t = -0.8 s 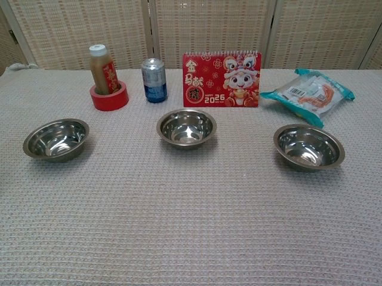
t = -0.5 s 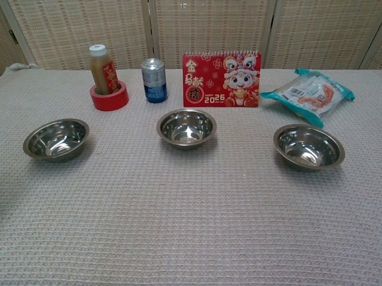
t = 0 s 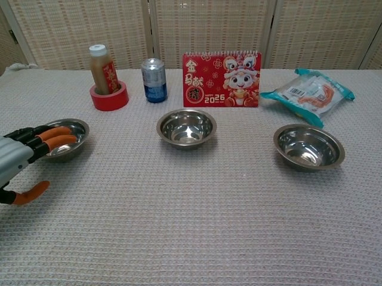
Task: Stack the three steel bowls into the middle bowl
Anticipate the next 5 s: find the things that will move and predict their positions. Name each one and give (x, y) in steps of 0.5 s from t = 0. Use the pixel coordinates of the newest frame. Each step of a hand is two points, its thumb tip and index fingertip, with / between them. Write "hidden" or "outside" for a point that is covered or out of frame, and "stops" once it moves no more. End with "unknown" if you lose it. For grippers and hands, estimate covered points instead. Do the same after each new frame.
steel bowl: (57, 141) (57, 141) (73, 122) (117, 110) (171, 116) (181, 127) (181, 128) (181, 128) (181, 128) (179, 127) (178, 127)
steel bowl: (186, 129) (186, 129) (186, 129) (186, 129) (184, 129) (181, 129) (181, 129) (181, 129) (181, 129) (179, 129) (178, 128)
steel bowl: (309, 148) (309, 148) (309, 148) (309, 148) (309, 148) (309, 148) (309, 148) (296, 149) (257, 123) (207, 120) (177, 124)
left robot hand: (48, 182)/(76, 139) (39, 168)/(60, 139) (57, 142)/(66, 128) (102, 125)/(103, 121) (154, 130)/(162, 116) (144, 138)/(163, 104) (81, 138)/(103, 88) (18, 131)/(39, 78) outside outside outside
right robot hand: outside outside outside outside outside outside (365, 174)/(336, 120) (308, 177)/(300, 162) (267, 148)/(266, 141) (218, 137)/(209, 122) (208, 130)/(189, 92)

